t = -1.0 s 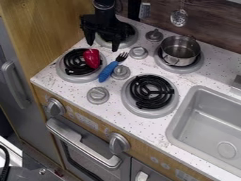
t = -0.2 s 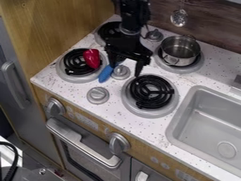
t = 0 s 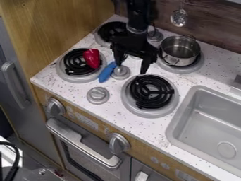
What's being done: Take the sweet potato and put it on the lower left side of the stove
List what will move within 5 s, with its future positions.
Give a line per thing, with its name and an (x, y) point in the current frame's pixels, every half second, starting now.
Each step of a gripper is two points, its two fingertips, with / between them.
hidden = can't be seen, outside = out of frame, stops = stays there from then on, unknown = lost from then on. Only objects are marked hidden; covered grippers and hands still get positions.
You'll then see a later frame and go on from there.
red toy sweet potato half: (92, 58) (92, 58) (90, 60) (86, 64) (85, 65) (86, 65) (87, 65) (86, 67) (86, 73) (76, 85) (62, 87)
black robot gripper: (119, 66)/(143, 74) (106, 55)/(129, 61) (91, 47)/(114, 51) (83, 51)/(105, 56) (80, 53)/(102, 59) (77, 55)/(100, 61) (75, 58)/(99, 62) (74, 61)/(96, 64) (78, 64)/(93, 66) (78, 66)/(93, 68) (73, 62)/(96, 63)

